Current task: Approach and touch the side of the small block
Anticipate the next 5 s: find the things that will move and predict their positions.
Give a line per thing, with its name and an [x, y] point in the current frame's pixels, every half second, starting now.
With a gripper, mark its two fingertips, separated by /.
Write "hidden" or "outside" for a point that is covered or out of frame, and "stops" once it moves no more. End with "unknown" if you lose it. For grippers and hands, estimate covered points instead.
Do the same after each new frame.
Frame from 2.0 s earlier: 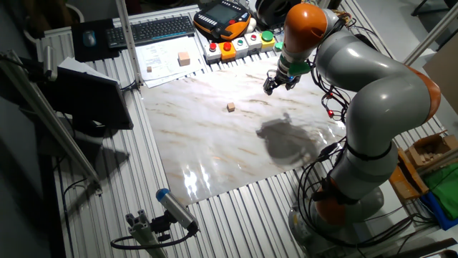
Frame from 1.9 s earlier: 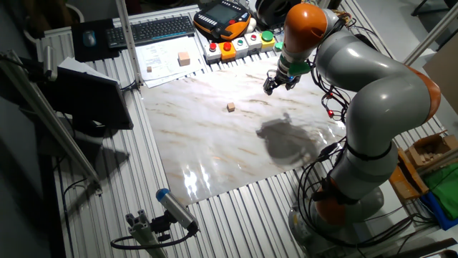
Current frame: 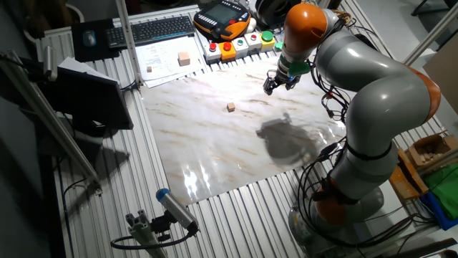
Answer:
gripper: [267, 93]/[285, 88] [267, 93]/[285, 88] [267, 93]/[285, 88] [269, 93]/[283, 90] [272, 93]/[276, 92] [269, 95]/[269, 95] [264, 98]/[264, 98] [257, 98]/[257, 98] [253, 104]/[253, 104] [251, 106]/[251, 106] [248, 109]/[248, 109]

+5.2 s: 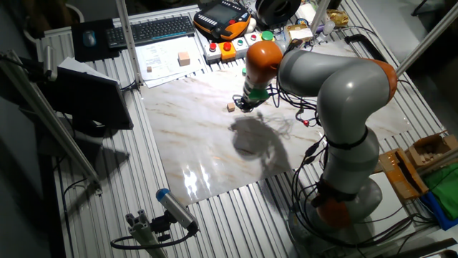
gripper: [246, 110]/[246, 110] [244, 110]/[244, 110] [244, 110]/[244, 110] [244, 110]/[244, 110] [240, 111]/[240, 111] [238, 111]/[238, 111] [236, 112]/[236, 112] stops

